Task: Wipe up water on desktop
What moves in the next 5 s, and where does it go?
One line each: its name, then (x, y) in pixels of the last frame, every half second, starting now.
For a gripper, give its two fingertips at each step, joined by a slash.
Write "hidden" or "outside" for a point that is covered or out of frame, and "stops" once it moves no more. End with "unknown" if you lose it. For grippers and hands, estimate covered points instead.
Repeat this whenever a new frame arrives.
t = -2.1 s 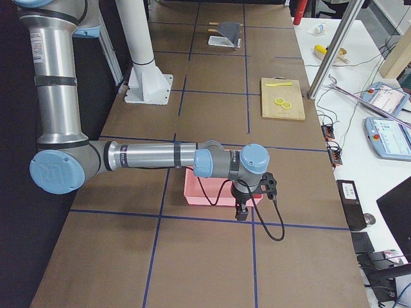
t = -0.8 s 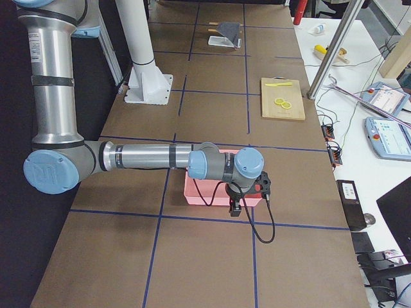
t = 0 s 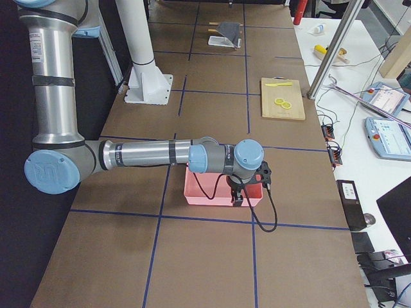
grey cloth: (229, 33) (229, 33) (229, 33) (229, 33) (229, 32) (231, 33) (233, 34) (236, 35) (232, 49) (228, 64) (225, 78)
robot's left gripper: (230, 6)/(230, 10) (230, 17)/(229, 22) (230, 23)/(230, 26) (231, 24)/(231, 27) (231, 26)/(231, 27) (232, 25)/(232, 25) (233, 21)/(233, 21) (237, 27)/(238, 27) (232, 47)/(233, 47) (226, 66)/(226, 66) (224, 72)/(225, 72)
robot's right gripper: (231, 179)/(234, 201) (229, 175)/(233, 196) (229, 175)/(233, 195) (229, 175)/(233, 196) (229, 175)/(233, 196) (229, 174)/(233, 194) (229, 164)/(234, 184) (234, 140)/(239, 158) (232, 109)/(237, 124) (219, 86)/(225, 100) (213, 75)/(219, 88)

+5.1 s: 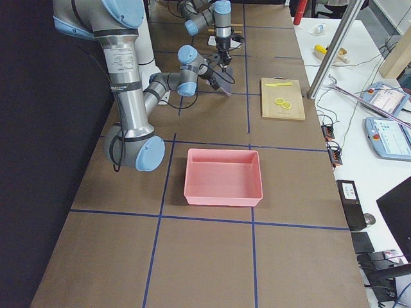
grey cloth: (224, 80) (221, 82) (218, 83) (216, 83) (215, 84) (215, 85) (211, 99) (206, 113) (204, 122) (206, 125) (207, 127)
robot's left gripper: (224, 73)/(225, 73) (223, 74)/(223, 74) (220, 74)/(221, 74) (218, 74)/(219, 75) (218, 74)/(219, 75) (217, 70)/(222, 72) (226, 56)/(231, 57) (236, 43)/(241, 45) (241, 37)/(246, 39) (244, 30)/(249, 32) (244, 23)/(248, 26)
robot's right gripper: (212, 74)/(219, 87) (210, 70)/(217, 81) (210, 70)/(218, 81) (211, 72)/(217, 80) (215, 77)/(215, 78) (214, 80)/(215, 80) (211, 91)/(211, 92) (205, 114)/(205, 115) (204, 108)/(204, 109) (208, 92)/(208, 93) (210, 111)/(210, 112)

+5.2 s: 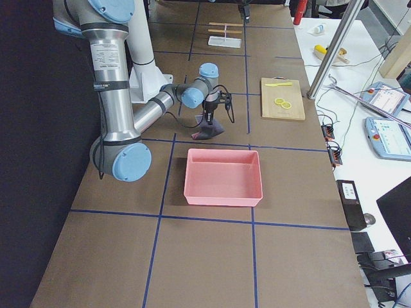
grey cloth: (208, 128) (210, 117) (206, 104) (209, 111) (216, 123) (224, 133) (223, 149) (221, 166) (219, 182) stops
robot's left gripper: (243, 21)/(247, 25) (242, 18)/(246, 22) (240, 13)/(243, 17) (238, 11)/(240, 15) (237, 10)/(239, 15) (237, 10)/(239, 15) (236, 10)/(239, 15) (236, 10)/(238, 14) (236, 10)/(238, 14) (236, 9)/(238, 14) (232, 4)/(231, 9)
robot's right gripper: (211, 123)/(211, 123) (213, 115)/(212, 116) (208, 93)/(208, 94) (211, 106)/(211, 107) (221, 115)/(221, 116) (226, 129)/(226, 130) (223, 157)/(223, 158) (225, 170)/(225, 171) (221, 172)/(221, 176) (221, 163)/(222, 177) (230, 155)/(231, 175)

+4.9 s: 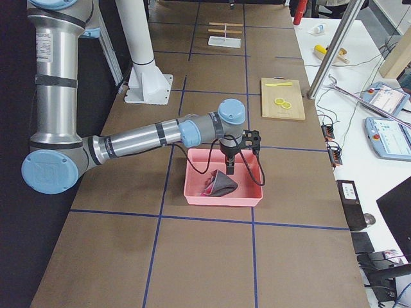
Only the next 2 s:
robot's left gripper: (232, 5)/(232, 11) outside outside stops
robot's right gripper: (229, 154)/(230, 173) (229, 172)/(231, 193) (226, 185)/(228, 207) (223, 189)/(227, 210) (223, 188)/(228, 210)

